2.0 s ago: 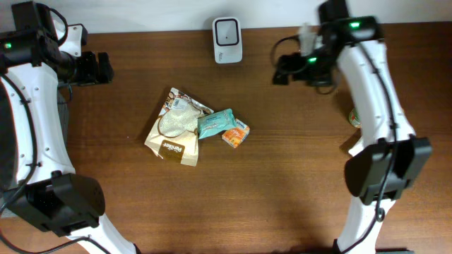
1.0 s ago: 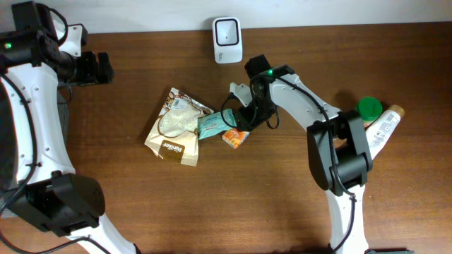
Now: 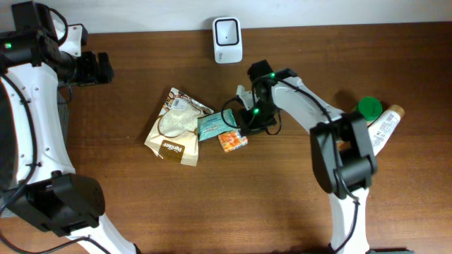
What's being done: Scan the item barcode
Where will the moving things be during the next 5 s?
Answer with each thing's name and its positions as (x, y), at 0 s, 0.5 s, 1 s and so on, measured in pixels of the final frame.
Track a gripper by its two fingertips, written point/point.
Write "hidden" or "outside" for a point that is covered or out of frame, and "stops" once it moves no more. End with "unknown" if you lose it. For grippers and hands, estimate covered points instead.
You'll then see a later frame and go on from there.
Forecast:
small orange packet: (232, 140) (232, 140) (232, 140) (230, 141) (230, 141) (225, 142) (238, 125) (262, 121) (271, 127) stops
robot's right gripper: (243, 133)/(243, 133) (254, 115)/(264, 115) (231, 138)/(243, 136) (231, 138)/(242, 137) (234, 131)/(249, 129) (227, 136)/(232, 135) (240, 132)/(240, 132) (285, 112)/(286, 112) (273, 121)/(287, 136) (263, 108)/(291, 105) (273, 123)/(288, 120)

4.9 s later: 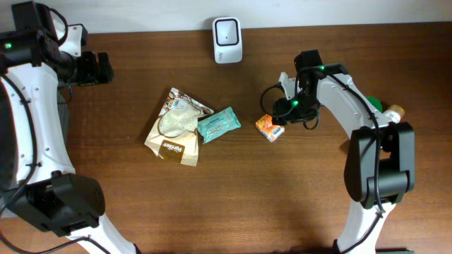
small orange packet: (270, 128) (269, 129) (264, 125) (239, 104) (238, 85) (242, 83) (242, 80) (247, 102) (246, 41) (234, 65) (227, 79)
robot's right gripper: (274, 122)/(289, 120) (273, 129)/(282, 128) (275, 134)/(275, 134) (247, 107)/(247, 107) (246, 91)/(246, 92) (250, 90)/(250, 90) (250, 87)/(250, 87) (255, 103)/(256, 103) (253, 26)/(253, 26) (256, 35)/(261, 34) (239, 71)/(250, 75)

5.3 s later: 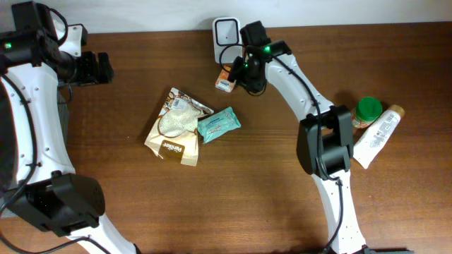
small orange packet: (227, 79) (227, 79) (227, 80) (238, 90) (257, 104) (264, 108) (268, 110) (261, 106) (244, 97) (247, 107) (255, 114)
robot's right gripper: (231, 79)/(244, 85) (229, 79)/(240, 84) (231, 80)/(237, 83) (243, 95)/(244, 95) (266, 102)/(273, 100) (254, 109)/(263, 106) (259, 111)/(272, 106) (268, 113)/(269, 113) (242, 101)/(242, 101) (242, 114)/(243, 114) (256, 115)/(268, 116)

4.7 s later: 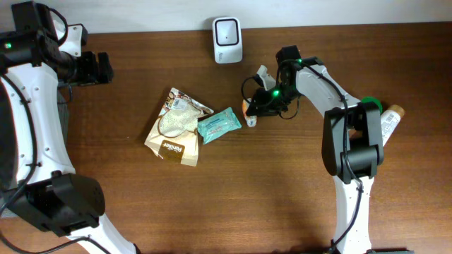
small orange packet: (250, 113) (258, 113) (262, 113) (262, 112) (253, 96) (245, 81) (250, 60) (258, 37) (263, 23) hidden hidden
robot's right gripper: (249, 114)/(255, 114) (270, 108)/(285, 110) (258, 113)/(274, 113) (264, 118)/(272, 119) (264, 119)/(265, 119) (246, 89)/(246, 89) (243, 82)/(243, 82) (245, 95)/(245, 95) (250, 5)/(251, 4) (235, 13)/(235, 13) (236, 26)/(236, 26)

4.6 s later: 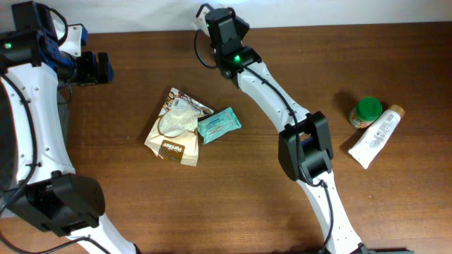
small orange packet: hidden hidden hidden (244, 62) (292, 107) (336, 125) (346, 129) stops
robot's right gripper: (234, 21)/(234, 20) (238, 26)/(238, 26) (235, 38)/(235, 38) (249, 62)/(249, 61) (299, 115)/(299, 115) (341, 130)/(341, 131) (339, 128)/(363, 136) (278, 108)/(305, 111) (224, 102)/(248, 101) (220, 116)/(240, 117) (218, 115)/(232, 117)

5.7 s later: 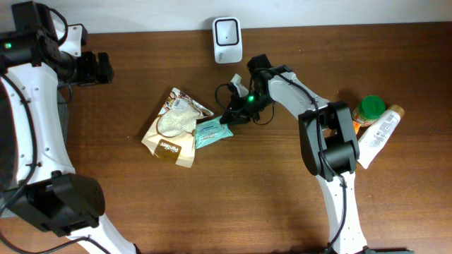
teal wipes packet: (213, 132) (213, 132) (213, 132) (213, 132) (213, 132) (213, 132) (215, 132) (216, 133) (217, 133) (217, 135) (266, 125)
robot's left gripper: (74, 78)/(112, 73) (74, 78)/(112, 73) (75, 76)/(113, 70) (114, 82)/(142, 76) (194, 116)/(194, 116) (195, 130)/(195, 130) (197, 131)/(197, 131) (201, 132)/(201, 132) (201, 132)/(201, 132) (198, 134)/(202, 134) (181, 124)/(205, 120)
robot's right gripper: (223, 122)/(223, 122) (232, 119)/(233, 119) (223, 119)/(239, 121) (217, 123)/(228, 125) (220, 124)/(227, 126) (220, 124)/(227, 126) (220, 124)/(227, 126) (221, 123)/(228, 125) (218, 124)/(226, 125) (222, 125)/(223, 125) (271, 107)/(272, 107)

